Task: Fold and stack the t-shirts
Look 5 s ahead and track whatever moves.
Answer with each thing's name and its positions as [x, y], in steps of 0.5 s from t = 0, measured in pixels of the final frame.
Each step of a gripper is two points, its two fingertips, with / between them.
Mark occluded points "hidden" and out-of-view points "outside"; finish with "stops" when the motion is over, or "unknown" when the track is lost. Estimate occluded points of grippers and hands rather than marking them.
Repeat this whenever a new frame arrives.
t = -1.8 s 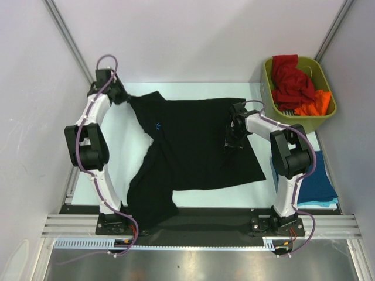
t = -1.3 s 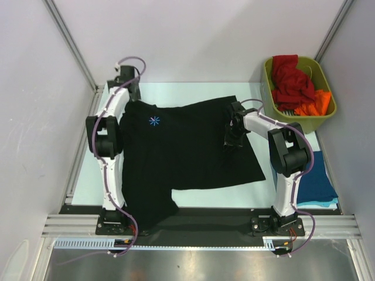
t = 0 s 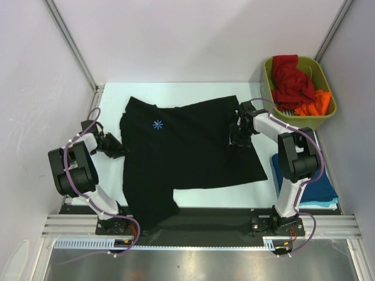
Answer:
black t-shirt with blue star: [184, 153] [189, 151] [192, 150] [192, 150] [192, 150] [192, 150] [192, 150] [191, 150] [185, 151] [179, 152] [179, 152]
robot's left gripper: [126, 153]/[128, 151] [164, 137]/[173, 135] [135, 151]/[151, 145] [142, 173]/[155, 165] [124, 165]/[124, 165] [128, 169]/[139, 160] [137, 173]/[145, 168] [133, 170]/[133, 170] [115, 196]/[118, 181] [110, 162]/[123, 148] [112, 117]/[118, 113]
robot's right gripper: [229, 149]/[238, 151] [228, 151]/[237, 153] [227, 153]/[236, 155] [225, 151]/[234, 153] [226, 152]/[235, 154] [224, 154]/[233, 156] [223, 153]/[232, 155] [223, 153]/[232, 155] [222, 154]/[232, 157] [221, 151]/[232, 153] [219, 124]/[223, 125]

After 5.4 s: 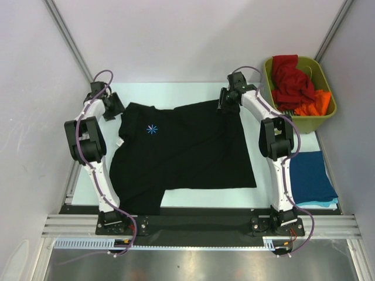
black t-shirt with blue star: [179, 152] [179, 152] [171, 143] [167, 138] [166, 139] [166, 139] [175, 140] [181, 140] stops
robot's left gripper: [115, 118]/[125, 112] [125, 115]/[127, 113] [123, 91]/[123, 91] [110, 97]/[120, 89] [106, 129]/[120, 120] [109, 150]/[123, 141] [95, 153]/[107, 142] [100, 156]/[109, 145] [113, 139]/[121, 132] [110, 139]/[119, 132] [115, 137]/[115, 137]
robot's right gripper: [217, 111]/[223, 112] [218, 111]/[224, 112] [220, 101]/[225, 103] [224, 97]/[231, 100] [214, 104]/[226, 107] [215, 137]/[227, 137] [230, 138]/[242, 138] [221, 123]/[235, 121] [216, 126]/[229, 125] [224, 118]/[237, 119] [223, 117]/[236, 118]

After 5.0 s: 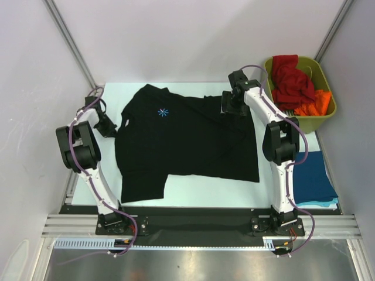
black t-shirt with blue star: [182, 140] [167, 145] [167, 145] [167, 145] [167, 148] [169, 157] [169, 160] [169, 160] [169, 160] [169, 158] [170, 154]
robot's left gripper: [115, 137]/[115, 137] [91, 166]/[93, 163] [106, 125]/[118, 118] [125, 114]/[134, 110] [128, 131]/[136, 127] [129, 153]/[138, 148] [129, 107]/[138, 104] [136, 118]/[143, 115] [137, 120]/[143, 117] [140, 116]/[140, 116] [146, 89]/[146, 89]
robot's right gripper: [223, 117]/[236, 118] [216, 123]/[229, 124] [214, 115]/[226, 117] [210, 115]/[221, 116] [214, 123]/[227, 124] [225, 145]/[238, 146] [223, 134]/[237, 134] [226, 136]/[241, 136] stops

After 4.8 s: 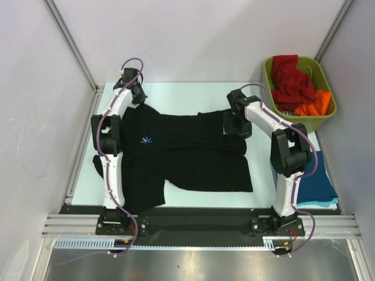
black t-shirt with blue star: [169, 156] [170, 151] [171, 150] [171, 149] [171, 149] [171, 149] [170, 148] [170, 142] stops
robot's left gripper: [143, 102]/[143, 102] [152, 85]/[152, 85] [166, 80]/[166, 80] [143, 90]/[155, 86] [119, 109]/[127, 105] [130, 123]/[138, 118] [129, 114]/[135, 107] [130, 103]/[134, 95] [121, 103]/[127, 95] [119, 128]/[128, 120] [111, 181]/[117, 170]
robot's right gripper: [227, 138]/[242, 139] [226, 139]/[240, 140] [225, 140]/[240, 141] [225, 137]/[240, 138] [220, 102]/[234, 105] [215, 112]/[229, 113] [219, 108]/[233, 109] [226, 100]/[239, 102] [229, 96]/[242, 99] [220, 94]/[238, 96] [204, 137]/[222, 137]

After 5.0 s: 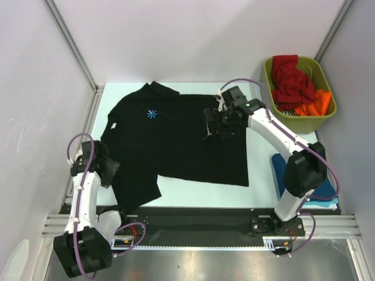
black t-shirt with blue star: [170, 140] [170, 140] [170, 140] [170, 140] [170, 140] [170, 140] [170, 141] [169, 142] [169, 142] [170, 136] [170, 131]
robot's left gripper: [111, 181]/[117, 170] [109, 195]/[114, 185] [111, 192]/[114, 184] [113, 186]/[113, 186] [114, 185]/[114, 185] [114, 186]/[114, 186] [112, 186]/[112, 186] [110, 186]/[110, 186] [104, 179]/[104, 179] [109, 155]/[109, 155] [112, 139]/[112, 139]
robot's right gripper: [204, 137]/[222, 137] [204, 143]/[220, 145] [205, 142]/[220, 144] [216, 155]/[232, 160] [245, 177]/[255, 188] [251, 180]/[258, 189] [246, 180]/[250, 186] [248, 183]/[248, 183] [251, 177]/[251, 177] [248, 158]/[248, 158] [247, 149]/[247, 149]

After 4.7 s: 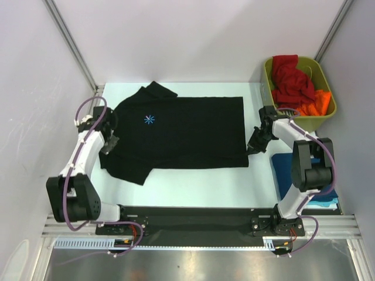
black t-shirt with blue star: [170, 134] [171, 130] [171, 128] [171, 127] [172, 126] [172, 126] [172, 126] [172, 126] [171, 127] [170, 129] [170, 132]
robot's left gripper: [110, 150]/[110, 150] [113, 135]/[113, 135] [116, 129]/[116, 129] [115, 128]/[115, 128] [115, 126]/[118, 124] [93, 149]/[101, 140] [97, 162]/[104, 153] [99, 158]/[102, 154] [101, 155]/[101, 155] [97, 169]/[98, 166] [96, 160]/[104, 152]
robot's right gripper: [247, 154]/[247, 154] [247, 145]/[247, 145] [246, 141]/[246, 141] [245, 135]/[245, 135] [243, 129]/[247, 131] [235, 138]/[248, 144] [236, 147]/[249, 151] [240, 151]/[251, 154] [244, 154]/[247, 155] [245, 158]/[247, 159] [201, 133]/[214, 135]

